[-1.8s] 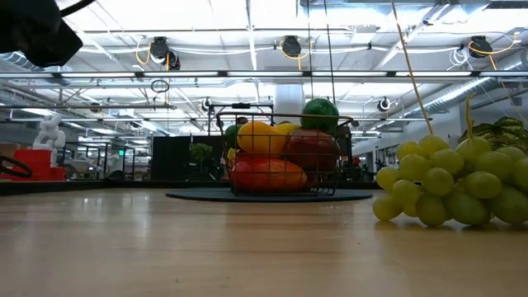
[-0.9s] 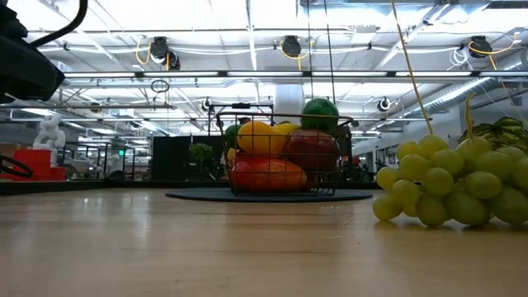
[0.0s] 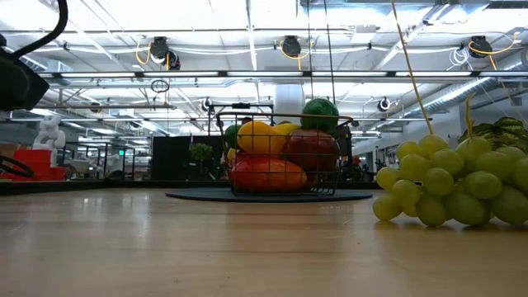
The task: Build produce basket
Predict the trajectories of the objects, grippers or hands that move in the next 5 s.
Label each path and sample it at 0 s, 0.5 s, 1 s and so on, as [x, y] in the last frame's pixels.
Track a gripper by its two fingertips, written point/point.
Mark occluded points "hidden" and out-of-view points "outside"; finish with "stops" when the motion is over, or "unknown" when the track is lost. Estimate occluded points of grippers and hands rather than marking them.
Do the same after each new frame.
red grape bunch: hidden [18, 106] hidden hidden hidden hidden hidden hidden hidden [257, 24] [278, 87]
robot's left gripper: outside [23, 50]/[23, 49] outside outside outside outside outside outside outside outside [286, 57]/[287, 56]

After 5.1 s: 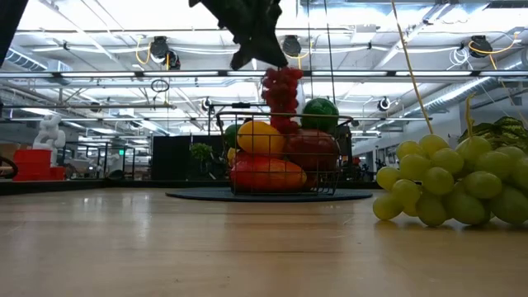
red grape bunch: [282, 100] [268, 118] stops
green grape bunch: [464, 178] [464, 178] [464, 178] [464, 178] [464, 179] [462, 180] [472, 154] [435, 70] [351, 3] hidden hidden
robot's left gripper: [286, 63]/[286, 62] [261, 81]/[271, 73] [225, 26]/[236, 7] outside outside outside outside outside outside stops
robot's right gripper: outside outside outside/[460, 1] [511, 66]/[503, 101] [521, 118]/[493, 136] [502, 152]/[487, 161] [478, 134]/[478, 134] outside outside outside outside

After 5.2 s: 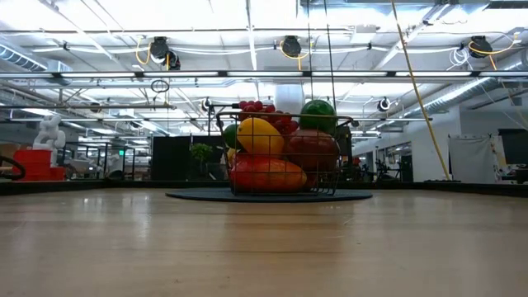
green grape bunch: hidden hidden hidden [314, 25] [313, 52] [310, 89] [304, 100] [302, 97] [301, 101] [303, 106] [305, 107]
robot's right gripper: outside outside outside outside [302, 38]/[302, 38] [303, 66]/[303, 66] [298, 81]/[298, 81] [294, 74]/[296, 75] [294, 73]/[302, 79] [299, 38]/[308, 52] [317, 46]/[321, 55]

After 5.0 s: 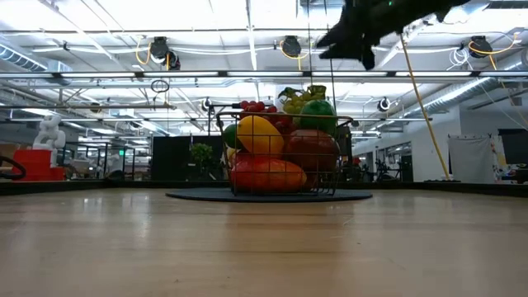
green grape bunch: [305, 107] [308, 122] [309, 128] stops
robot's left gripper: outside outside outside outside outside outside [151, 19]/[151, 19] [137, 44]/[137, 44] [138, 42]/[137, 42] [139, 36]/[139, 35] [139, 37]/[138, 37]
robot's right gripper: [317, 46]/[321, 55] [307, 114]/[307, 114] [316, 57]/[316, 57] outside outside [391, 13]/[391, 13] [411, 44]/[411, 44] [416, 55]/[416, 55] [416, 46]/[416, 46] [414, 77]/[414, 77] [409, 73]/[409, 73]

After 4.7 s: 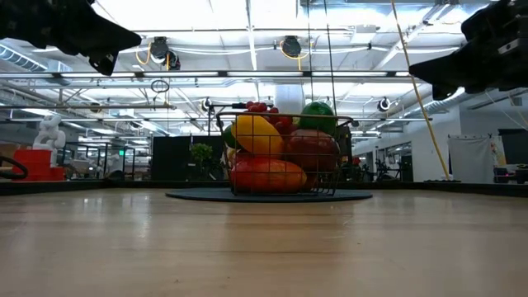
robot's left gripper: [139, 37]/[138, 37] [139, 36]/[139, 36] [132, 33]/[132, 33] [122, 39]/[122, 39] [123, 57]/[123, 57] [122, 67]/[121, 67] stops
robot's right gripper: [412, 82]/[412, 82] [409, 72]/[409, 72] stops

